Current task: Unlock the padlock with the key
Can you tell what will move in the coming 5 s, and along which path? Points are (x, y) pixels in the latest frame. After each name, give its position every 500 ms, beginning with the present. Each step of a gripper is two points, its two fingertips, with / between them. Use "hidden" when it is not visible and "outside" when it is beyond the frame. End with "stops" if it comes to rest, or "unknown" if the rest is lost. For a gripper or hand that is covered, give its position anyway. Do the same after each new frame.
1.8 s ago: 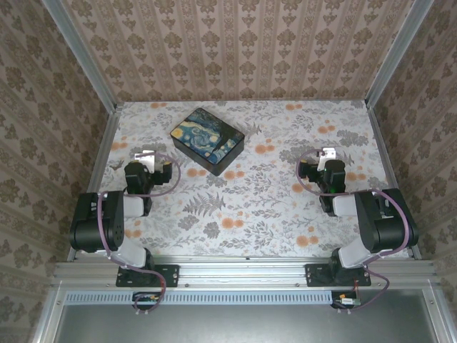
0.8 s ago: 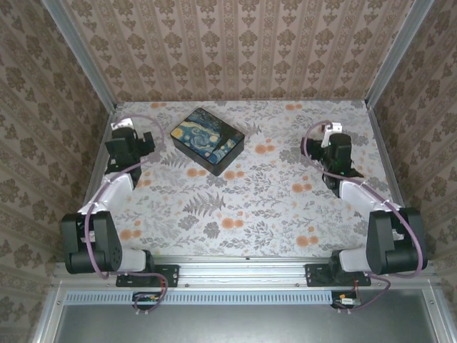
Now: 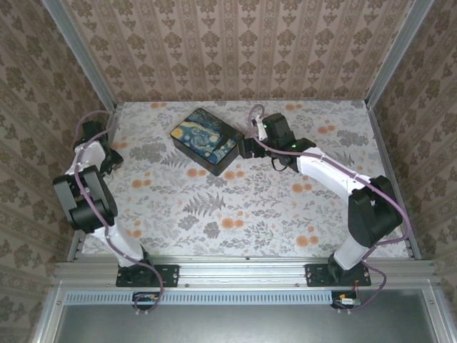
small keys on a ring: (116, 166) (116, 166) (116, 166) (116, 166) (116, 166) (116, 166) hidden (116, 166) (116, 166) (116, 166) (128, 169)
robot's left gripper: (103, 173)/(114, 164) (107, 169)/(116, 161) (110, 166)/(117, 160) (112, 171)/(119, 166) (112, 169)/(117, 166) (114, 169)/(117, 167) (117, 174)/(121, 171) (98, 161)/(107, 154) (106, 169)/(115, 161) (110, 170)/(116, 166) (125, 171)/(130, 168)
robot's right gripper: (242, 146)/(260, 142) (232, 155)/(250, 150) (228, 153)/(246, 148) (228, 152)/(246, 147) (228, 152)/(246, 147) (228, 153)/(245, 147) (228, 153)/(246, 147) (226, 152)/(244, 146) (227, 153)/(244, 147) (228, 154)/(245, 148) (229, 156)/(246, 149)

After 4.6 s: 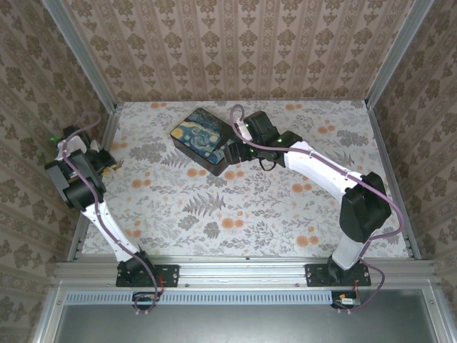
small keys on a ring: (116, 166) (131, 169) (160, 179) (153, 174) (147, 171) (147, 171) (148, 171) (160, 177) (207, 193) (250, 187) (258, 185)
robot's left gripper: (111, 170)/(116, 166) (129, 172)/(133, 169) (159, 179)/(164, 177) (148, 166)/(153, 164) (143, 174)/(149, 171) (143, 170)/(150, 166) (147, 170)/(150, 168) (157, 172)/(158, 172) (207, 195)/(207, 195) (257, 183)/(258, 183) (239, 169)/(252, 169)
robot's right gripper: (228, 154)/(245, 148) (229, 156)/(246, 149) (238, 162)/(255, 154) (242, 163)/(260, 156) (246, 163)/(263, 157) (246, 161)/(263, 155) (245, 161)/(262, 156) (246, 161)/(263, 156) (258, 160)/(276, 159) (287, 166)/(306, 169) (279, 157)/(296, 161)

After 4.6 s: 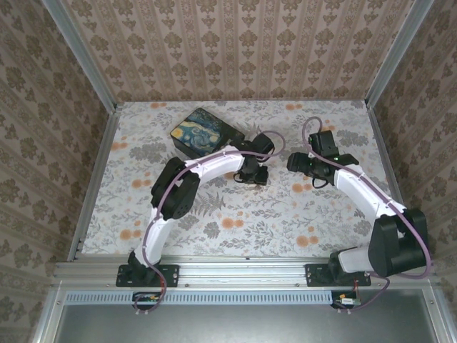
Starry Night tin box: (207, 141) (207, 141) (207, 141) (209, 146) (210, 153) (210, 167) stops
robot's left gripper: (256, 183)/(262, 183) (224, 159)/(237, 157) (183, 158)/(195, 152) (185, 156)/(197, 149) (189, 156)/(201, 152) (188, 160)/(201, 156) (183, 156)/(197, 153) (186, 169)/(201, 167) (184, 168)/(199, 166) stops
robot's right gripper: (292, 164)/(310, 169) (267, 150)/(285, 154) (234, 131)/(250, 132) (226, 131)/(237, 132) (226, 168)/(235, 167) (219, 185)/(231, 183) (257, 171)/(269, 172) (257, 183)/(267, 185) (259, 185)/(266, 187) stops

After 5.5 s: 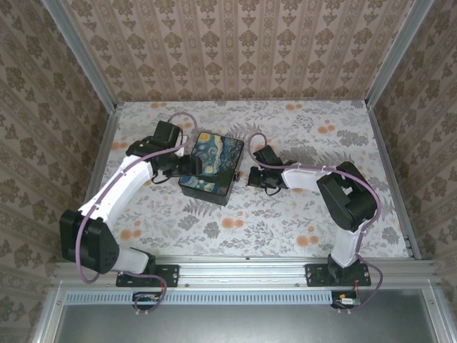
small keys on a ring: (250, 186) (259, 184) (259, 179) (250, 174) (240, 169) (238, 167) stops
robot's left gripper: (183, 171)/(199, 170) (212, 172)/(226, 172) (236, 169)/(248, 164) (241, 169)/(250, 156) (244, 170)/(250, 155) (237, 166)/(239, 160) (235, 161)/(235, 161) (235, 160)/(235, 159) stops
robot's right gripper: (253, 181)/(253, 181) (263, 182)/(263, 182) (259, 178)/(259, 178) (252, 171)/(252, 171) (242, 165)/(242, 165) (240, 163)/(240, 163) (238, 166)/(241, 166) (233, 165)/(239, 166) (234, 165)/(234, 165) (240, 166)/(240, 166) (238, 167)/(239, 167)

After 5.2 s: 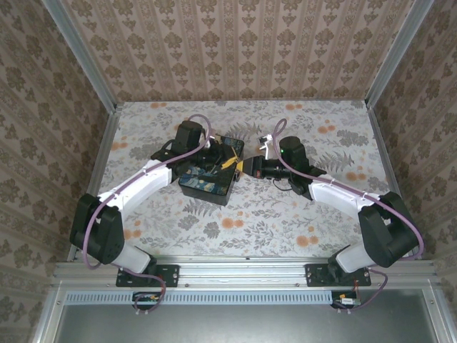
small keys on a ring: (236, 167) (235, 167) (234, 168) (234, 170) (235, 173) (235, 173) (235, 173) (235, 173) hidden (238, 172) (240, 176)
robot's left gripper: (234, 160)/(237, 156) (235, 159)/(236, 157) (234, 160)/(235, 158) (233, 161)/(233, 161) (229, 165)/(229, 165) (230, 163)/(230, 162) (230, 163)/(230, 162) (231, 162)/(231, 162) (228, 163)/(232, 158) (229, 156)/(234, 155) (234, 162)/(237, 163)
robot's right gripper: (238, 167)/(238, 167) (237, 166)/(237, 166) (236, 166)/(236, 166) (236, 169)/(242, 171) (240, 177)/(247, 172) (237, 170)/(244, 163) (231, 175)/(238, 168) (232, 169)/(235, 166) (233, 170)/(233, 170) (240, 174)/(240, 174) (241, 175)/(241, 175)

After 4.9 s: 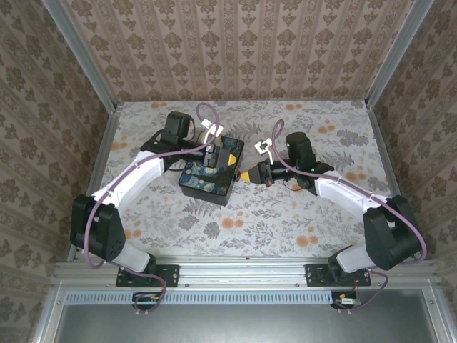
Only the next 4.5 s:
small keys on a ring: (240, 177) (241, 176) (241, 178) (243, 179) (242, 177) (238, 171) (237, 169) (243, 169) (253, 170) (275, 169)
robot's left gripper: (233, 160)/(235, 161) (237, 168)/(239, 169) (239, 170)/(239, 171) (240, 172)/(240, 172) (237, 171)/(237, 171) (236, 165)/(236, 165) (235, 164)/(235, 164) (234, 164)/(234, 164) (221, 163)/(229, 161) (235, 187)/(250, 181)
robot's right gripper: (242, 176)/(242, 176) (240, 173)/(240, 173) (239, 174)/(239, 174) (241, 175)/(242, 173) (243, 171)/(244, 169) (241, 169)/(242, 168) (238, 170)/(239, 169) (238, 168)/(238, 168) (249, 174)/(249, 174) (277, 173)/(277, 173)

